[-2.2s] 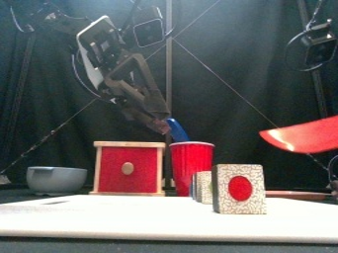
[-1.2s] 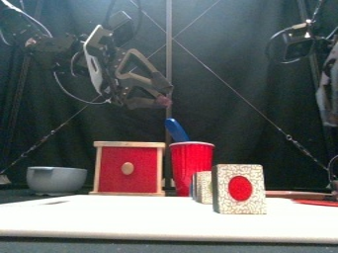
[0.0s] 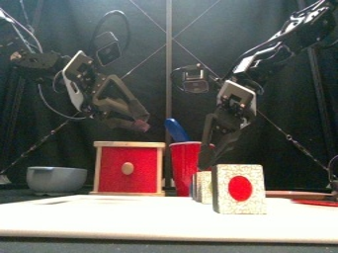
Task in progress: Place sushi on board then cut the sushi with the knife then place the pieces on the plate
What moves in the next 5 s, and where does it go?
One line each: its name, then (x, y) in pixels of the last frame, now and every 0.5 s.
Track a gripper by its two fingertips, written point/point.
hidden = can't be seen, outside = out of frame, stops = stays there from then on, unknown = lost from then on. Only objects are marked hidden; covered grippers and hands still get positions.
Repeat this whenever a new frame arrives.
sushi piece with green dot: (204, 186) (208, 183) (224, 167) (236, 154) hidden hidden hidden hidden hidden hidden hidden
sushi piece with red dot: (210, 187) (210, 187) (210, 187) (210, 187) (210, 187) (210, 187) (210, 187) (210, 187) (210, 187) (211, 184) (220, 176)
robot's left gripper: (135, 130)/(130, 119) (132, 132)/(128, 122) (132, 133)/(127, 123) (132, 134)/(127, 124) (132, 135)/(128, 125) (132, 135)/(128, 126) (132, 135)/(129, 126) (132, 136)/(128, 126) (130, 139)/(126, 130) stops
robot's right gripper: (194, 155)/(196, 161) (196, 170)/(197, 174) (205, 161)/(206, 163) (229, 153)/(233, 155) (230, 184)/(238, 185) (228, 158)/(236, 160) (221, 128)/(220, 136) (214, 139)/(210, 147) (213, 155)/(209, 161) (212, 170)/(208, 172) (220, 147)/(219, 151)

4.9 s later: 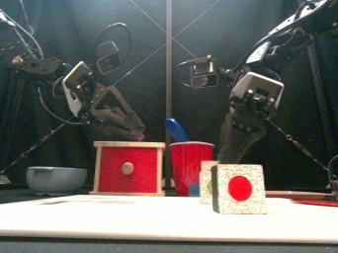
sushi piece with red dot: (215, 175) (234, 180) (253, 184) (261, 186) stops
sushi piece with green dot: (216, 187) (216, 187) (216, 187) (216, 187) (216, 187) (216, 187) (231, 180) (251, 170) (270, 161) (286, 186) (291, 187)
robot's left gripper: (129, 139)/(126, 130) (129, 142)/(126, 134) (129, 145)/(125, 137) (129, 145)/(126, 137) (126, 149)/(122, 142) stops
robot's right gripper: (214, 160)/(213, 163) (249, 151)/(252, 152) (256, 182)/(262, 182) (245, 166)/(252, 167) (234, 132)/(228, 138) (215, 145)/(211, 153) (208, 175)/(207, 178) (226, 150)/(227, 154) (262, 162)/(269, 164) (273, 185)/(283, 185) (249, 139)/(255, 146)

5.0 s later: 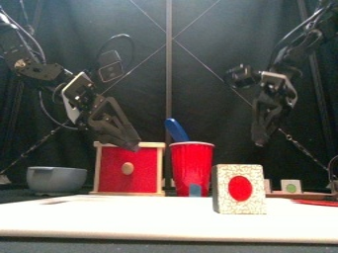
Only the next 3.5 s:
sushi piece with red dot: (239, 189) (239, 189) (239, 189) (242, 171) (244, 153) (252, 159) (260, 172) (268, 185)
robot's left gripper: (126, 149)/(122, 142) (126, 149)/(122, 142) (125, 150)/(121, 143) (125, 150)/(121, 143) (125, 150)/(121, 143) (131, 146)/(128, 138) (129, 150)/(128, 144) (128, 149)/(128, 143)
robot's right gripper: (249, 139)/(255, 146) (248, 107)/(240, 128) (242, 120)/(228, 142) (225, 164)/(215, 174) (230, 153)/(227, 159) (242, 153)/(249, 154) (250, 181)/(261, 181) (255, 186)/(268, 184)

